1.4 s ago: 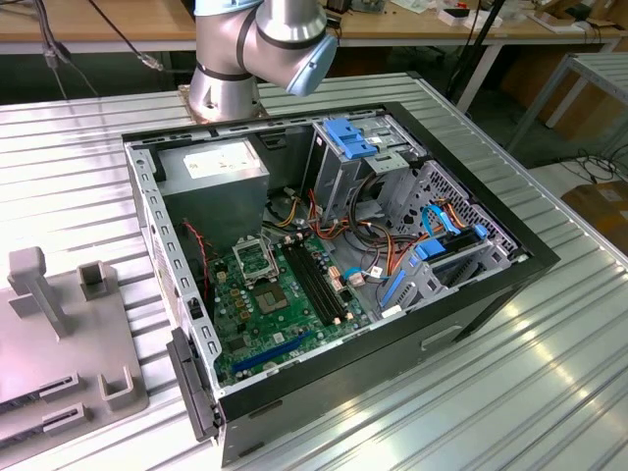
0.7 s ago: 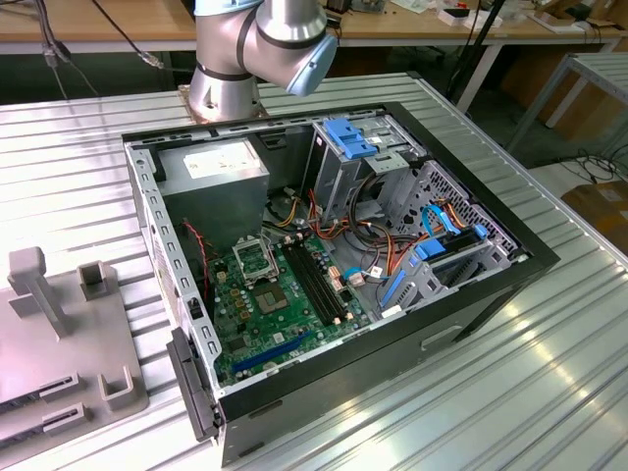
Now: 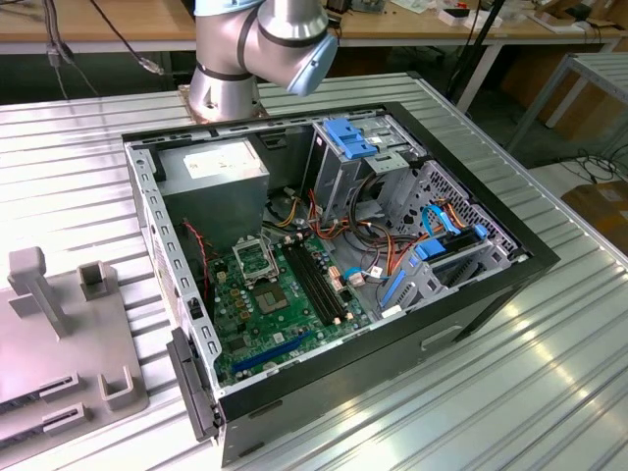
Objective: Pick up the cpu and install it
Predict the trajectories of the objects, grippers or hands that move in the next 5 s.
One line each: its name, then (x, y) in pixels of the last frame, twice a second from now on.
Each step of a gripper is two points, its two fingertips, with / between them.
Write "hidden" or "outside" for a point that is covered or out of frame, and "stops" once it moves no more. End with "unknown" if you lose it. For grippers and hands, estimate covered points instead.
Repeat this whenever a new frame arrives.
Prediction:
square silver CPU chip: hidden hidden hidden hidden hidden hidden (10, 225) (31, 221) (41, 219) (44, 219) (47, 218)
gripper: outside outside outside outside (8, 227)/outside (21, 225)/outside (38, 221)/outside (62, 217)/(7, 225) (73, 214)/(20, 223) stops

